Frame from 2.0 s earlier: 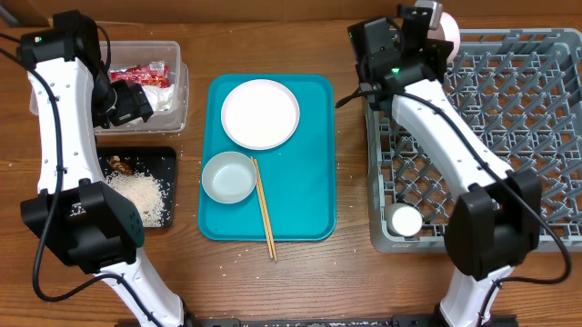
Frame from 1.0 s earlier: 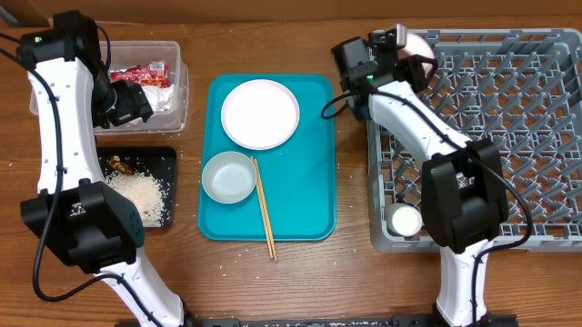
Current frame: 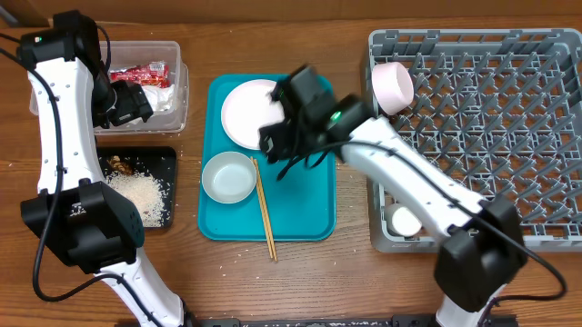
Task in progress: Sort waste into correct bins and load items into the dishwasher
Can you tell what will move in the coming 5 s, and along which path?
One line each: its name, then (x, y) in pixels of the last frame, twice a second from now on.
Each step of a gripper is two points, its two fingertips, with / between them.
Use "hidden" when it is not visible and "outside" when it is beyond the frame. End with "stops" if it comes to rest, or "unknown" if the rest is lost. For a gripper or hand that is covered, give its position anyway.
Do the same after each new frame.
pale grey bowl: (229, 177) (229, 177) (229, 177) (258, 160) (412, 62) (430, 105) (428, 112) (425, 118) (419, 126) (402, 151) (397, 154)
wooden chopstick: (262, 207) (262, 207) (262, 207) (281, 205) (298, 203) (315, 203) (317, 203) stops
wooden chopstick: (266, 210) (266, 210) (266, 210) (285, 208) (309, 206) (330, 204) stops
robot's right gripper: (263, 151)/(296, 140) (248, 180)/(269, 174) (255, 177)/(261, 176) (293, 153)/(293, 153) (455, 91)/(455, 92) (446, 107)/(446, 106) (444, 119)/(445, 119) (450, 122)/(450, 122) (425, 134)/(433, 130) (393, 142)/(427, 124) (286, 103)/(328, 104)

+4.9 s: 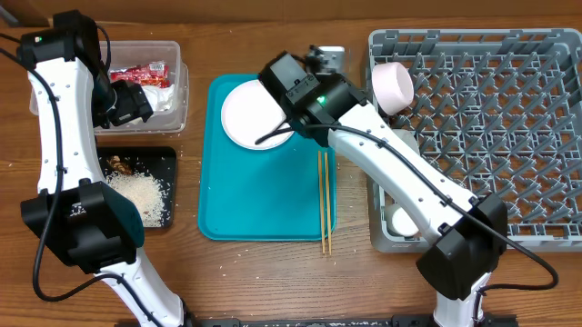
pale pink plate: (260, 114) (260, 114) (256, 142) (256, 168) (337, 80) (478, 42) (468, 69) (456, 89) (452, 96) stops
robot's right gripper: (305, 104)/(351, 104) (274, 139)/(300, 140) (288, 155)/(294, 156) (301, 172)/(301, 172) (402, 89)/(402, 89) (513, 75)/(513, 75) (501, 84)/(501, 84) (462, 104)/(508, 99) (362, 101)/(405, 98) (303, 186)/(334, 184) (308, 198)/(334, 198)

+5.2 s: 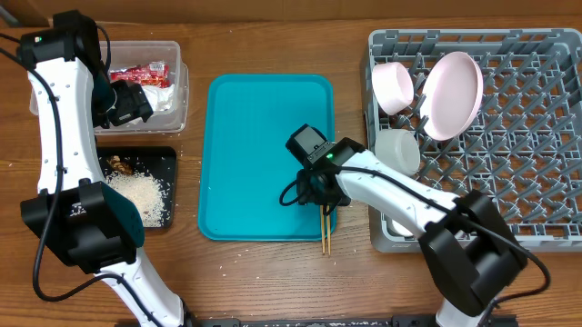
wooden chopstick: (321, 203) (319, 202) (313, 202) (360, 164) (478, 132) (469, 141) (457, 149) stops
wooden chopstick: (328, 203) (326, 203) (318, 203) (363, 165) (480, 135) (507, 133) (522, 134) stops
robot's right gripper: (307, 198)/(333, 198) (315, 206)/(319, 206) (315, 206)/(318, 206) (372, 151)/(376, 151) (491, 132)/(494, 135) (481, 136)/(513, 161) (493, 143)/(550, 181) (548, 150)/outside (470, 169)/(529, 178) (429, 183)/(476, 186) (425, 186)/(471, 190)

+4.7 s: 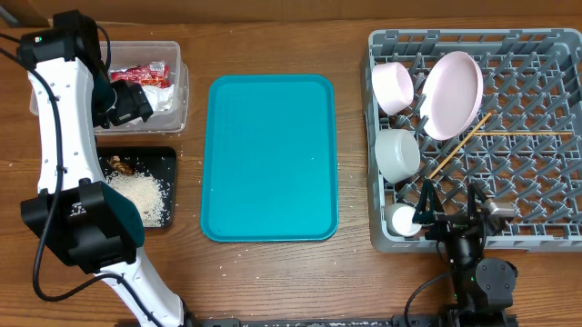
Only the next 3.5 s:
robot's left gripper: (99, 141)/(145, 121) (99, 141)/(145, 121) (96, 116)/(150, 96) (126, 95)/(189, 91) (153, 171)/(206, 173) (162, 191)/(211, 194) stops

